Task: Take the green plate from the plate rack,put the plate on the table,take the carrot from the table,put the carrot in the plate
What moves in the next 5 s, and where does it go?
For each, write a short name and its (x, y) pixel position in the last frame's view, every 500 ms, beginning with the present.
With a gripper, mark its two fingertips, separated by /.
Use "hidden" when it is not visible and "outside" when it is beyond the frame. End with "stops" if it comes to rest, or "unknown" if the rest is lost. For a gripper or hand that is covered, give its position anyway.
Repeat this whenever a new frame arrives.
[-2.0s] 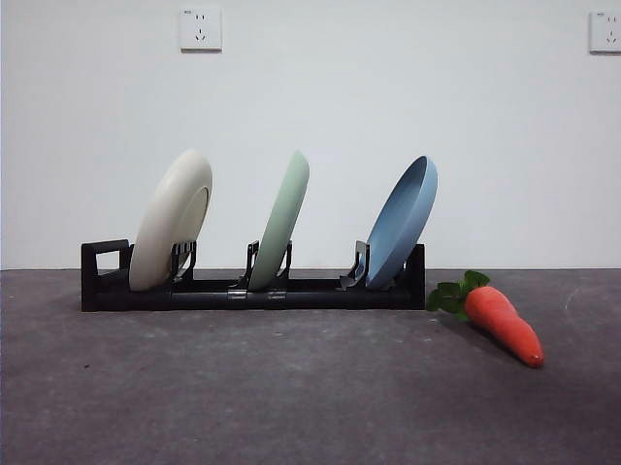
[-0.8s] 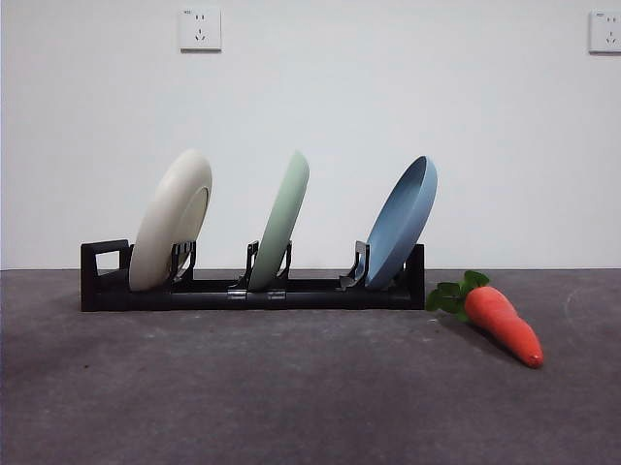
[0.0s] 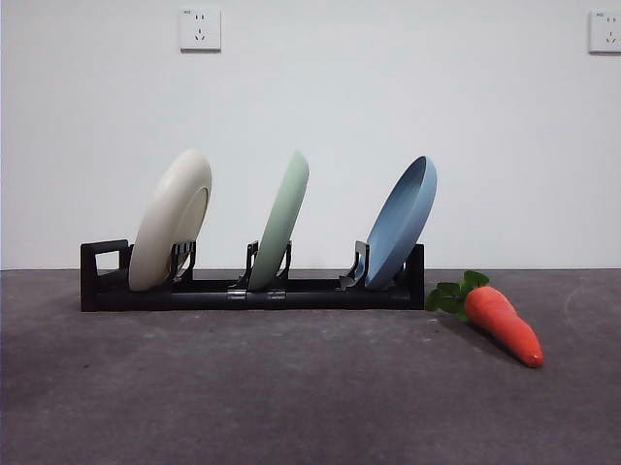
green plate: (278, 221) (278, 221) (278, 221) (278, 221) (278, 221) (278, 221) (278, 221) (279, 220) (281, 215) (284, 188) (275, 102)
left gripper: outside outside outside outside outside (254, 84)/(318, 56) (266, 169)/(326, 157) (278, 178)/(316, 172) (298, 170)/(304, 167) (300, 135)/(306, 132) (295, 50)/(301, 47)

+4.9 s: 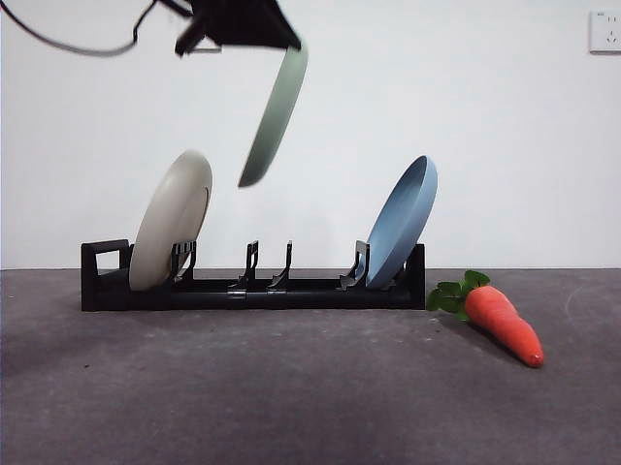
green plate: (275, 113) (275, 59) (274, 131) (269, 276) (271, 336) (272, 343) stops
orange carrot with green leaves: (490, 316) (490, 316) (490, 316) (490, 316) (490, 316) (490, 316) (490, 316) (490, 316) (487, 318) (422, 248) (278, 237)
left gripper: (295, 50)/(301, 47) outside (321, 88)/(328, 90) (306, 271)/(313, 277) (311, 366)/(317, 377) (323, 289)/(332, 303) outside outside outside outside outside
right gripper: outside outside outside outside outside (536, 96)/(619, 114) (459, 232)/(545, 246) (447, 310)/(522, 315) (457, 326)/(507, 318) (401, 253)/(443, 247) (254, 243)/(304, 241)

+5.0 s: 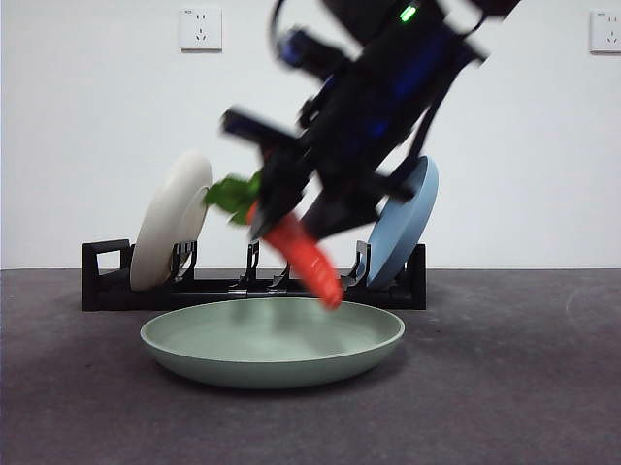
orange carrot with green leaves: (278, 233) (269, 317) (264, 324) stops
right gripper: (254, 239)/(304, 237) (245, 327)/(299, 319) (234, 325)/(305, 324) (260, 190)/(362, 220) (514, 0)/(586, 56) outside outside outside outside outside outside

